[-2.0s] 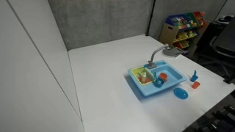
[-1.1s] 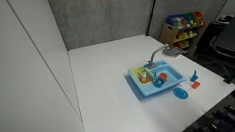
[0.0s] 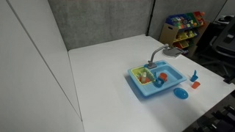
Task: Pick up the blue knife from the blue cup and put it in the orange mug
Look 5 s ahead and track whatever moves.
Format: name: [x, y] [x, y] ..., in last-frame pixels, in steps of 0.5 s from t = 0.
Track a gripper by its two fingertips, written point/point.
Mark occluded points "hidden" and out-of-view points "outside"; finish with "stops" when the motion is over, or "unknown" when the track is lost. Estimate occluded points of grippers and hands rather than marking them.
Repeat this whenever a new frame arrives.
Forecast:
gripper: outside/[226, 43] [223, 44]/[211, 49] [217, 51]/[204, 54] [215, 58]/[201, 59] [216, 61]/[202, 62] [216, 64]/[202, 65] [214, 68]/[200, 68] [210, 69]/[197, 69] [207, 70]/[194, 70] [205, 73]/[193, 72] [203, 73]/[192, 73]

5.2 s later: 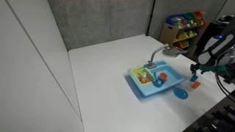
blue toy knife: [194, 75] [196, 73] [197, 71] [198, 69] [193, 66] [187, 63] [184, 62] [180, 62] [171, 62] [164, 63] [161, 66]
gripper: [201, 74]/[192, 73] [197, 73]/[194, 73] [198, 70]/[196, 69] [200, 65]/[198, 65] [193, 59]/[191, 59] [186, 57]/[184, 57] [186, 57]/[184, 57] [181, 58]/[179, 58] [172, 57]/[170, 57] [164, 58]/[162, 58] [162, 62]/[160, 62]

